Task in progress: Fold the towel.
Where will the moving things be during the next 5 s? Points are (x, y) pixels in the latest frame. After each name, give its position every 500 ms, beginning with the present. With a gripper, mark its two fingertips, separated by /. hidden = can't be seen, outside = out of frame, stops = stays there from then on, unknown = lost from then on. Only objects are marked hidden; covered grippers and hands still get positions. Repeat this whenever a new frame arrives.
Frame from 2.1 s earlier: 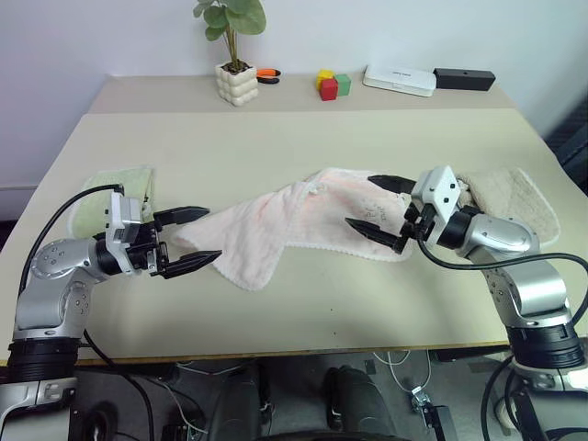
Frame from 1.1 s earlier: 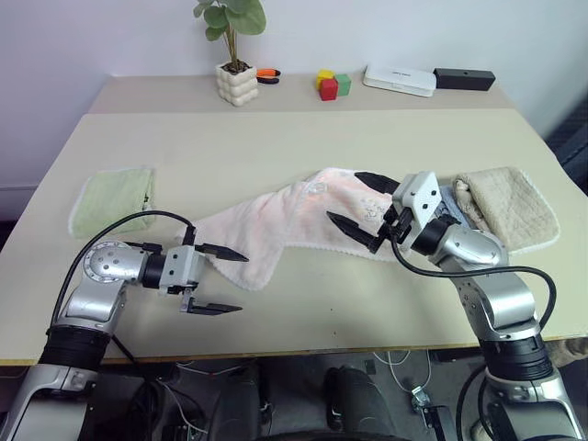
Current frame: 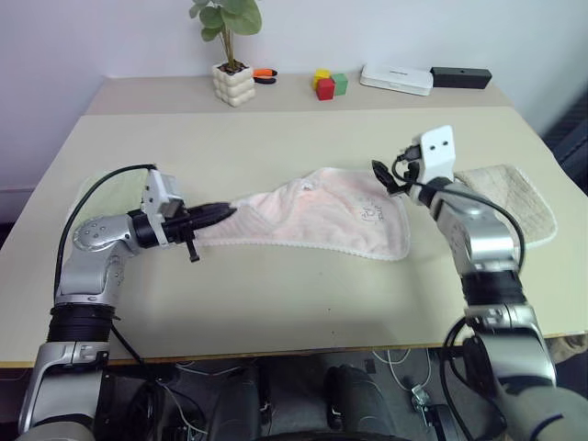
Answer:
pink towel: (308, 214) (308, 214) (303, 211) (284, 181) (263, 98) (280, 158) (294, 205) (295, 205) (295, 216) (290, 239) (286, 248)
left gripper: (231, 204)/(237, 209) (233, 201)/(241, 206) (229, 192)/(236, 196) (187, 122)/(194, 126) (134, 32)/(141, 37) (157, 127)/(164, 132) (176, 202)/(183, 208) (180, 209)/(187, 215) (173, 235)/(179, 241) (155, 258)/(160, 264) (146, 237)/(153, 243)
right gripper: (405, 156)/(372, 161) (390, 173)/(363, 179) (377, 171)/(371, 175) (385, 131)/(380, 134) (388, 57)/(381, 61) (382, 148)/(374, 165) (375, 219)/(366, 245) (373, 228)/(368, 243) (385, 253)/(384, 259) (406, 276)/(405, 282) (417, 267)/(415, 274)

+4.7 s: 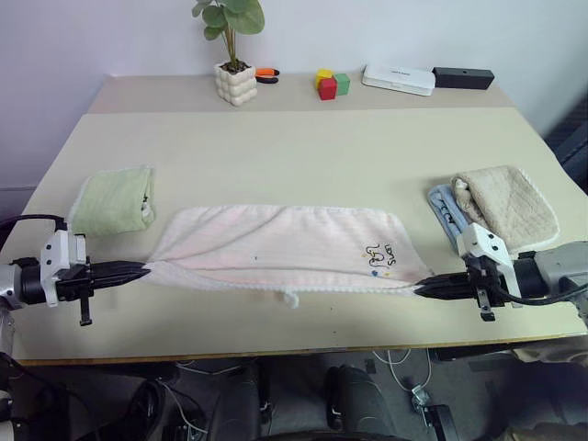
pink towel: (287, 250) (285, 246) (286, 242) (287, 238) stops
left gripper: (146, 264)/(152, 270) (146, 219)/(153, 224) (154, 209)/(166, 219) (162, 199)/(179, 213) (164, 163)/(185, 177) (217, 176)/(229, 181) (226, 197)/(232, 197) (202, 189)/(221, 195) (212, 185)/(235, 207) (222, 187)/(234, 222) (217, 198)/(228, 233)
right gripper: (415, 284)/(413, 291) (419, 255)/(415, 263) (411, 237)/(405, 248) (404, 218)/(394, 233) (402, 189)/(390, 203) (375, 190)/(367, 196) (380, 207)/(374, 209) (413, 210)/(392, 206) (407, 245)/(402, 238) (413, 258)/(408, 250) (408, 246)/(404, 240)

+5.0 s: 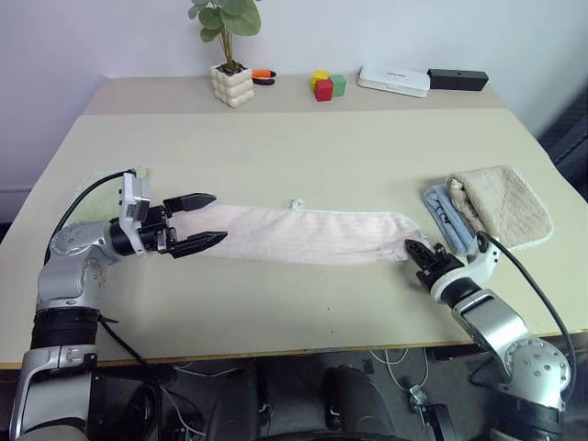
pink towel: (287, 234) (288, 232) (277, 231) (266, 230) stops
left gripper: (217, 198)/(228, 233) (210, 195)/(225, 230) (208, 198)/(223, 234) (205, 202)/(221, 239) (203, 205)/(220, 243) (203, 202)/(220, 239) (203, 199)/(220, 236) (207, 200)/(224, 237) (201, 213)/(221, 238) (189, 238)/(204, 242) (186, 243)/(187, 235)
right gripper: (408, 246)/(404, 240) (411, 237)/(407, 231) (364, 237)/(361, 235) (318, 238)/(314, 240) (281, 238)/(277, 244) (291, 221)/(287, 226) (301, 204)/(297, 209) (302, 209)/(287, 226) (314, 198)/(293, 229) (333, 187)/(317, 226) (338, 194)/(325, 236)

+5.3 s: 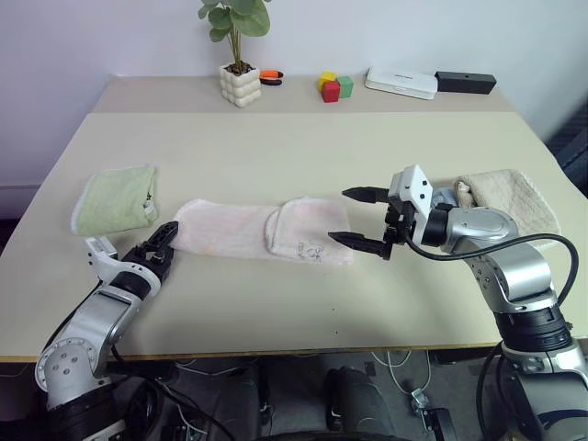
pink towel: (263, 231) (283, 225) (301, 223) (310, 225) (319, 226) (320, 227) (314, 232) stops
left gripper: (176, 231)/(177, 220) (233, 205)/(236, 198) (278, 182)/(286, 178) (298, 175)/(312, 174) (318, 168)/(338, 171) (299, 172)/(305, 171) (306, 201)/(311, 200) (288, 191)/(302, 191) (269, 183)/(290, 184) (254, 211)/(261, 208) (279, 241)/(287, 236)
right gripper: (342, 192)/(327, 233) (377, 194)/(361, 234) (404, 179)/(382, 216) (415, 150)/(383, 182) (425, 121)/(384, 147) (344, 173)/(337, 176) (340, 209)/(334, 214) (368, 210)/(355, 220) (382, 180)/(357, 200) (375, 158)/(346, 187) (363, 182)/(341, 220)

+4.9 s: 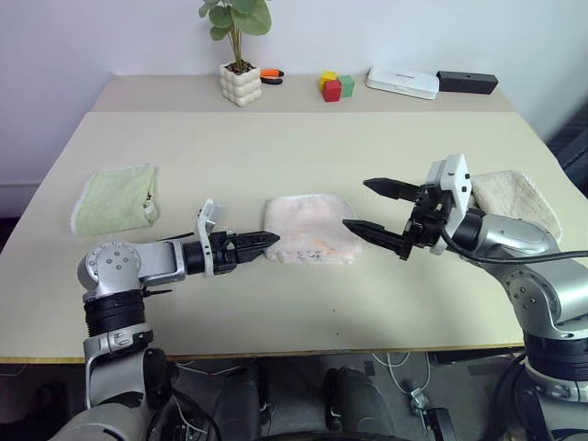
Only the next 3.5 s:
pink towel: (311, 230) (326, 227) (264, 179) (201, 130) (138, 127) (94, 175) (101, 180) (103, 181)
left gripper: (272, 242)/(280, 237) (306, 236)/(313, 232) (251, 184)/(257, 179) (196, 132)/(200, 126) (139, 129)/(141, 122) (99, 182)/(100, 175) (124, 196)/(128, 184) (189, 218)/(208, 208)
right gripper: (363, 182)/(342, 220) (361, 181)/(339, 220) (361, 184)/(339, 222) (360, 186)/(340, 224) (353, 190)/(336, 228) (349, 189)/(334, 227) (348, 186)/(333, 225) (359, 185)/(343, 221)

